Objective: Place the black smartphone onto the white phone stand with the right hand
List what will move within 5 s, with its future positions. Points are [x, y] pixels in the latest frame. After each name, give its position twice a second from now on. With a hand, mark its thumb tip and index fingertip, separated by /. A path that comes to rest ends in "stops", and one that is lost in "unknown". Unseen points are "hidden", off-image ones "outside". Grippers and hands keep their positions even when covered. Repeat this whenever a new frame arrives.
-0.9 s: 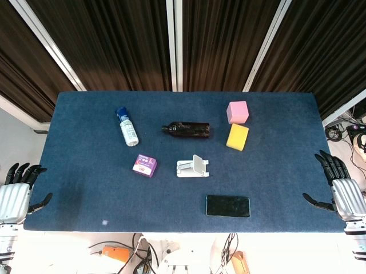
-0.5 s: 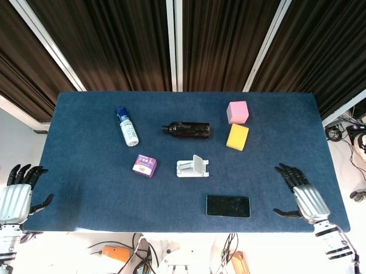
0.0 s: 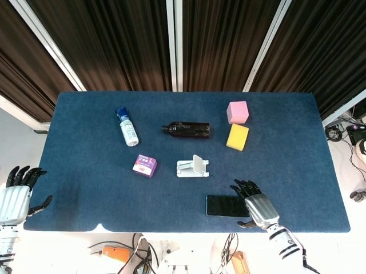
black smartphone: [228, 206] [228, 206] [228, 206] [224, 205] [220, 204] [216, 184] [205, 165] [197, 159] [194, 160] [195, 160] [196, 162]
right robot hand: [238, 223]/[230, 186] [222, 220]/[214, 190] [221, 219]/[216, 192] [218, 217]/[212, 192] [215, 215]/[209, 191] [212, 196]/[207, 170] [201, 178]/[197, 151] [193, 172]/[190, 146] [191, 172]/[189, 146] [192, 172]/[189, 147] [194, 175]/[190, 143]

